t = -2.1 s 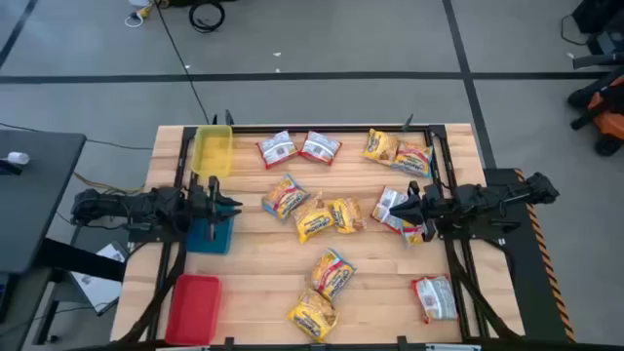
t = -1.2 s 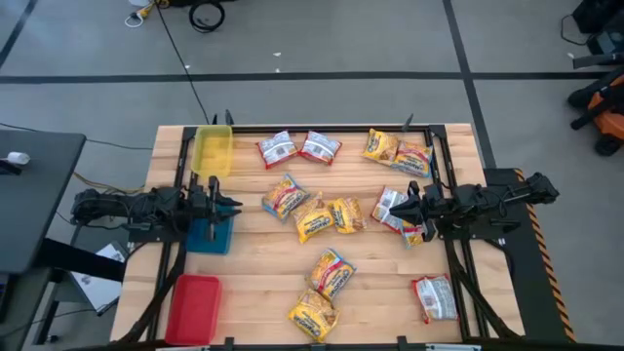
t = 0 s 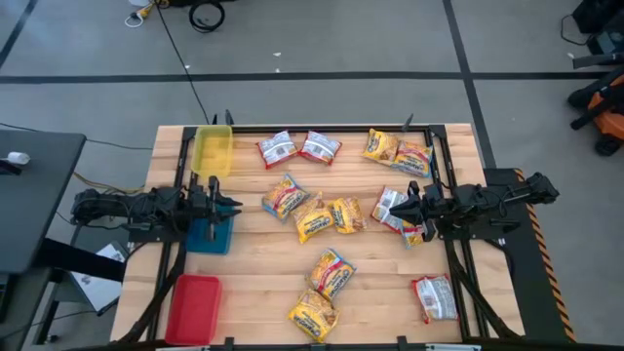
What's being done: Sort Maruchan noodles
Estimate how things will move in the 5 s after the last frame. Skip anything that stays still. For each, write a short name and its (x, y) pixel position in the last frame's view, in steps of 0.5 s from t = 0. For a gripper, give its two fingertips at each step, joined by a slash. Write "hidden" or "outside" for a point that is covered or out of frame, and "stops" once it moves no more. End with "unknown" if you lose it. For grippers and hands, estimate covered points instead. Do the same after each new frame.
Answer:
robot's left gripper: (244, 205)/(244, 211) (244, 205)/(244, 211) (244, 205)/(244, 211) (244, 205)/(244, 211) (244, 205)/(244, 211) (242, 202)/(242, 208) (242, 195)/(243, 201) (269, 198)/(270, 206) (301, 205)/(303, 220) (296, 200)/(301, 211) (292, 195)/(298, 206)

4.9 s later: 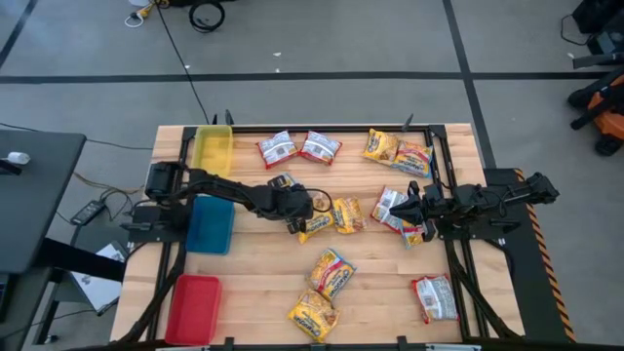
blue-edged noodle packet: (287, 196) hidden hidden hidden (200, 225) (199, 225) (200, 240) (216, 253) (227, 259) (235, 260) (224, 262)
blue plastic bin: (210, 225) (210, 225) (210, 225) (210, 225) (210, 225) (210, 225) (210, 225) (224, 235) (234, 239) (235, 240) (228, 240)
robot's left gripper: (293, 196)/(298, 206) (289, 194)/(295, 204) (288, 196)/(292, 205) (279, 203)/(279, 203) (212, 224)/(212, 224) (202, 225)/(202, 225) (204, 241)/(204, 241) (218, 255)/(218, 255) (230, 255)/(229, 255) (232, 260)/(232, 260) (224, 261)/(224, 261)

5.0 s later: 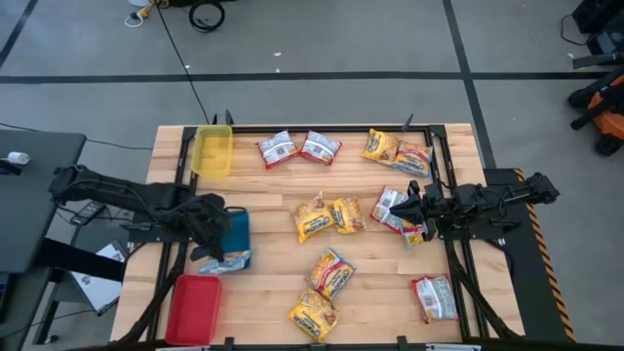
blue-edged noodle packet: (331, 274) (331, 274) (331, 274) (331, 274) (331, 274) (331, 274) (331, 274) (331, 274) (331, 274) (324, 267) (316, 260)
robot's left gripper: (224, 261)/(224, 261) (227, 258)/(227, 258) (234, 251)/(231, 257) (238, 238)/(237, 246) (243, 247)/(242, 255) (244, 249)/(243, 256) (257, 233)/(253, 246) (294, 241)/(292, 256) (336, 264)/(335, 281) (351, 276)/(354, 293) (323, 266)/(328, 281)
robot's right gripper: (390, 211)/(390, 209) (390, 211)/(390, 209) (390, 211)/(390, 209) (390, 211)/(389, 209) (390, 211)/(390, 209) (390, 209)/(389, 206) (398, 193)/(397, 190) (391, 184)/(391, 181) (363, 220)/(363, 217) (378, 215)/(379, 211) (385, 215)/(385, 211)

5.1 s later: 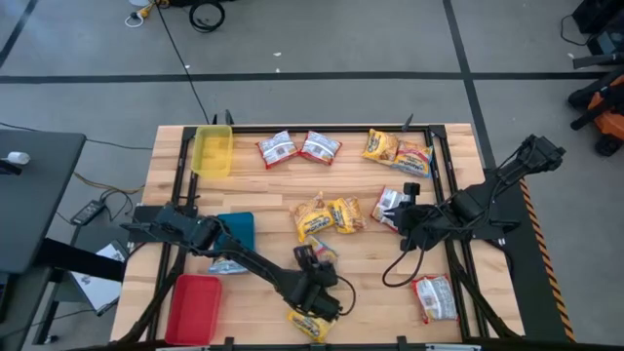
blue-edged noodle packet: (315, 258) (304, 254) (302, 251) (293, 247) (270, 239) (247, 232) (229, 234) (229, 248) (229, 253) stops
robot's left gripper: (316, 260)/(320, 274) (313, 261)/(319, 275) (308, 253)/(314, 266) (309, 253)/(311, 256) (296, 253)/(296, 253) (254, 220)/(254, 221) (227, 232)/(227, 232) (236, 249)/(236, 249) (232, 249)/(232, 249) (226, 251)/(226, 251) (232, 252)/(232, 253)
robot's right gripper: (385, 215)/(385, 212) (385, 215)/(385, 212) (385, 218)/(385, 214) (386, 223)/(386, 220) (383, 225)/(383, 222) (383, 238)/(383, 235) (380, 235)/(380, 232) (367, 234)/(366, 231) (344, 260)/(344, 256) (331, 283)/(331, 279) (329, 286)/(329, 283)

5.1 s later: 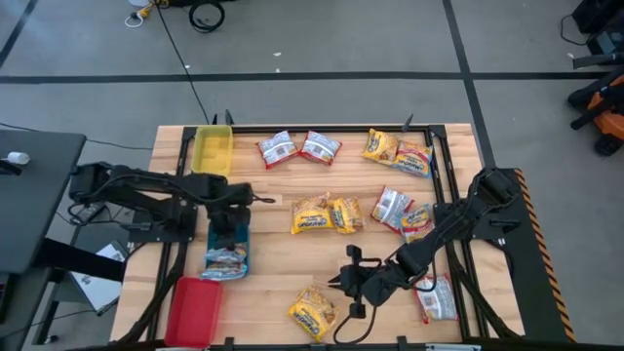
blue-edged noodle packet: (417, 224) (417, 224) (417, 224) (417, 224) (400, 235) (374, 251) (348, 268) (333, 278) (334, 278) (332, 276) (326, 267)
robot's left gripper: (233, 249)/(234, 251) (240, 243)/(239, 248) (256, 218)/(255, 225) (273, 216)/(270, 225) (278, 228)/(274, 237) (297, 259)/(292, 268) (311, 270)/(303, 283) (320, 268)/(312, 282) (328, 277)/(322, 292) (333, 282)/(328, 294) (334, 275)/(333, 277)
robot's right gripper: (329, 286)/(329, 283) (338, 274)/(338, 269) (383, 251)/(384, 247) (421, 230)/(424, 228) (394, 250)/(395, 248) (381, 300)/(381, 299) (375, 295)/(375, 295) (353, 267)/(353, 267) (357, 271)/(358, 271) (369, 281)/(369, 280) (371, 284)/(372, 284)

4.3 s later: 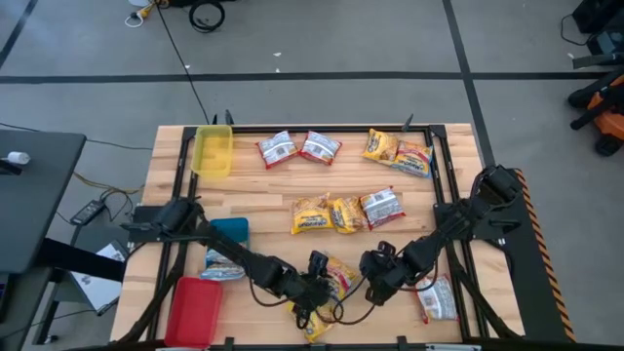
blue-edged noodle packet: (334, 279) (329, 271) (323, 262) (240, 234) (223, 224) (221, 236) (227, 234) (232, 232) stops
robot's left gripper: (333, 276)/(328, 291) (335, 275)/(332, 284) (321, 263)/(321, 263) (239, 219)/(239, 220) (226, 227)/(226, 227) (221, 234)/(221, 234) (229, 239)/(229, 240) (235, 228)/(235, 229) (235, 225)/(235, 228) (199, 216)/(202, 221) (209, 224)/(211, 227)
robot's right gripper: (366, 277)/(366, 276) (371, 283)/(371, 283) (372, 286)/(372, 285) (368, 287)/(368, 286) (368, 292)/(368, 292) (364, 287)/(364, 286) (364, 288)/(364, 288) (363, 288)/(364, 288) (365, 291)/(365, 291) (359, 289)/(359, 288) (348, 284)/(348, 284)

